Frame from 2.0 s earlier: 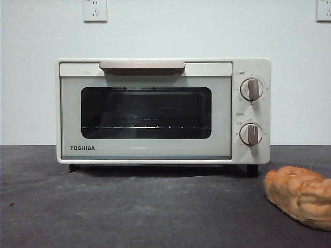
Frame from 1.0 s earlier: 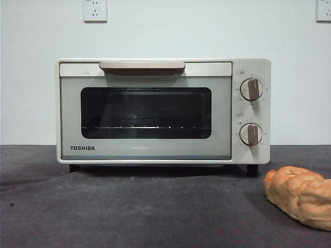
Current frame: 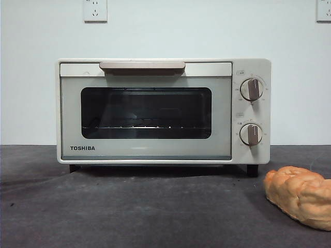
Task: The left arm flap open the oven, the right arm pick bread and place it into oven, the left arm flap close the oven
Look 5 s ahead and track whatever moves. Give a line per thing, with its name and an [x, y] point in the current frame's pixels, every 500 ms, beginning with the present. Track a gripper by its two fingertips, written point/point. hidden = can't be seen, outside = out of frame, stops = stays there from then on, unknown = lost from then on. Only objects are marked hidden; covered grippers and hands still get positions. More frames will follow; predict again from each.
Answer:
golden bread loaf: [304, 197] [304, 197] [304, 197] [305, 198] [303, 146] [309, 49] [311, 43] [311, 43] [311, 43] [311, 43] [293, 44]
oven door with glass window: [146, 111] [146, 111] [146, 111] [146, 111] [146, 111] [146, 111] [146, 111] [146, 111] [142, 115] [136, 173] [136, 178]
left gripper: outside outside outside outside outside [100, 31]/[103, 26] [126, 53]/[130, 49] [132, 63]/[136, 60] [142, 85]/[147, 82] [111, 130]/[118, 126] [100, 75]/[107, 71]
right gripper: outside [298, 72]/[330, 74] [276, 176]/[330, 176] [288, 208]/[317, 198] [287, 154]/[315, 147] [295, 57]/[321, 53] [299, 50]/[324, 47] [300, 51]/[325, 48] [300, 51]/[325, 48] [299, 51]/[324, 48] [278, 47]/[309, 50]

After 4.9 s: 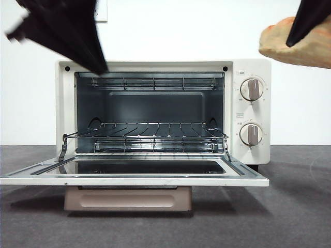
golden bread loaf: [303, 42] [223, 60] [163, 94] [154, 106] [160, 120] [160, 120] [160, 120] [160, 120] [160, 120] [161, 117] [162, 113]
oven door with glass window: [136, 178] [136, 178] [136, 178] [136, 178] [136, 178] [136, 178] [136, 178] [136, 178] [136, 178] [137, 166] [140, 133]
left gripper: [100, 75]/[107, 71] outside outside outside outside outside [2, 135]/[5, 131] [10, 170]/[16, 166] [21, 191]/[27, 186] [35, 185]/[40, 180] [47, 155]/[51, 150]
right gripper: [289, 45]/[318, 47] [201, 60]/[244, 71] [144, 94]/[183, 100] [139, 107]/[172, 111] [142, 106]/[187, 114] [170, 48]/[219, 57] [241, 0]/[282, 2] outside outside outside outside

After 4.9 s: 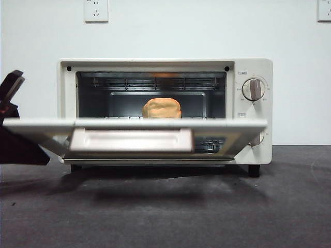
oven door with glass window: [139, 137] [143, 121] [146, 111] stops
left gripper: [46, 164]/[49, 159] [52, 132]/[54, 127] [54, 96]/[56, 92] [47, 45]/[50, 40] outside outside outside outside outside outside outside

